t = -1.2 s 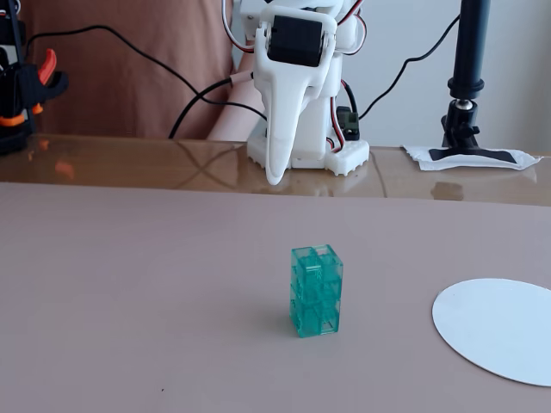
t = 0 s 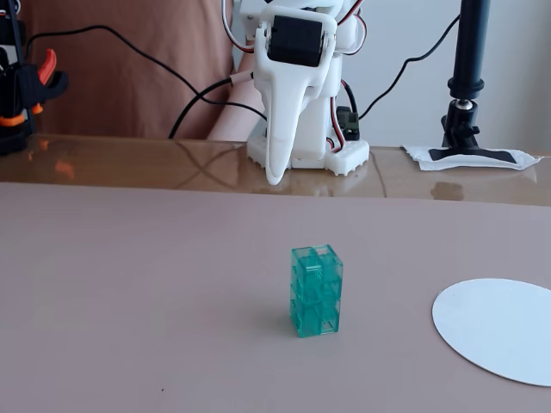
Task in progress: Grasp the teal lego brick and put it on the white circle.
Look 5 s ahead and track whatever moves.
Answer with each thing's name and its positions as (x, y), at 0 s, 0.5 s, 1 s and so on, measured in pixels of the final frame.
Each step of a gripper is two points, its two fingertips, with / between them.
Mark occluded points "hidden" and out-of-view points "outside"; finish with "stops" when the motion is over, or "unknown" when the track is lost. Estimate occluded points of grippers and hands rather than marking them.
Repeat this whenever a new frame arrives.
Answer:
teal translucent lego brick: (316, 291) (316, 291) (316, 291) (316, 291) (316, 291) (316, 291) (311, 279) (306, 266) (364, 246) (465, 220) (519, 226)
white robot gripper: (274, 182)/(275, 176) (274, 182)/(275, 176) (272, 180)/(274, 173) (281, 130)/(284, 119) (294, 153)/(301, 147) (307, 196)/(319, 200) (302, 235)/(311, 246) (297, 274)/(304, 292) (350, 274)/(368, 295) (442, 248)/(480, 269) (490, 253)/(540, 274)

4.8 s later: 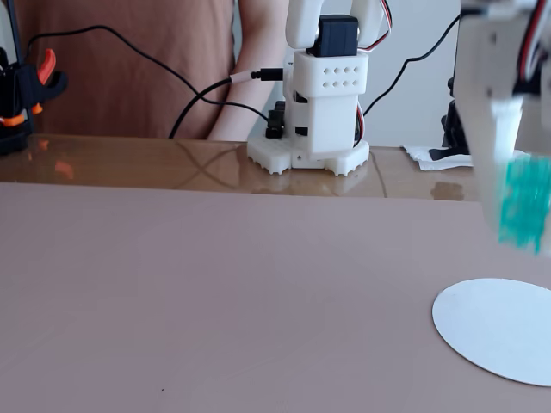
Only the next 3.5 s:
teal translucent lego brick: (525, 204) (513, 256) (514, 287) stops
white robot gripper: (498, 232)/(548, 254) (485, 266)/(536, 284) (491, 199)/(535, 202) (451, 43)/(459, 42) (379, 97)/(386, 91) (319, 149)/(325, 139) (306, 186)/(312, 177) (306, 187)/(312, 178)

